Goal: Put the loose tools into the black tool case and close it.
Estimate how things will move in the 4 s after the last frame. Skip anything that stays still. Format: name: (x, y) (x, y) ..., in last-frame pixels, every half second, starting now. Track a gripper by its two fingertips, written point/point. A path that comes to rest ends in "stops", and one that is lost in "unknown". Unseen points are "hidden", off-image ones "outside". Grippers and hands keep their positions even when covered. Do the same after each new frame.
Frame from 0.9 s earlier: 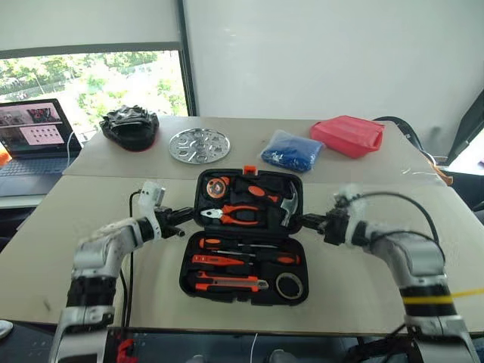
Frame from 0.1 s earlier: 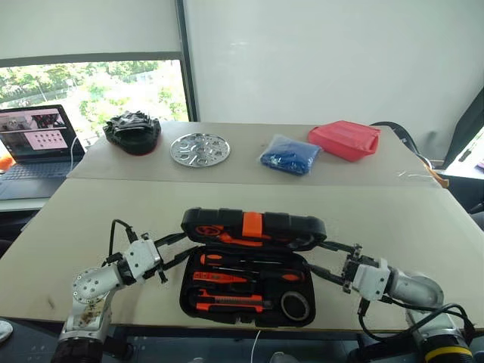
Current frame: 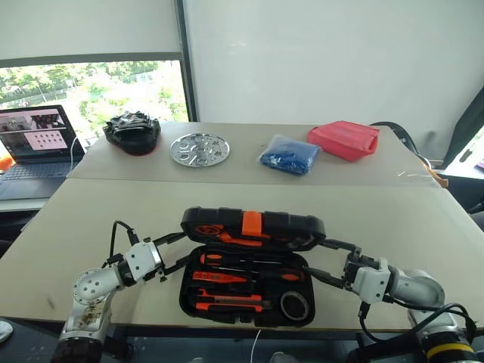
black tool case with orange latch: (250, 267) (248, 283) (249, 285) (253, 266) (255, 253) (257, 250) (256, 250) (255, 250) (252, 248)
left gripper: (188, 233)/(194, 256) (177, 242)/(182, 276) (178, 273)/(179, 282) (190, 273)/(190, 276) (191, 277)/(191, 279) (209, 224)/(208, 228) (252, 226)/(252, 229) (259, 228)/(259, 230) (256, 228)/(256, 230)
right gripper: (317, 241)/(302, 267) (315, 254)/(313, 286) (319, 296)/(318, 303) (311, 262)/(311, 265) (307, 240)/(307, 243) (311, 284)/(311, 287) (274, 282)/(274, 285) (264, 282)/(264, 284) (261, 279)/(261, 282)

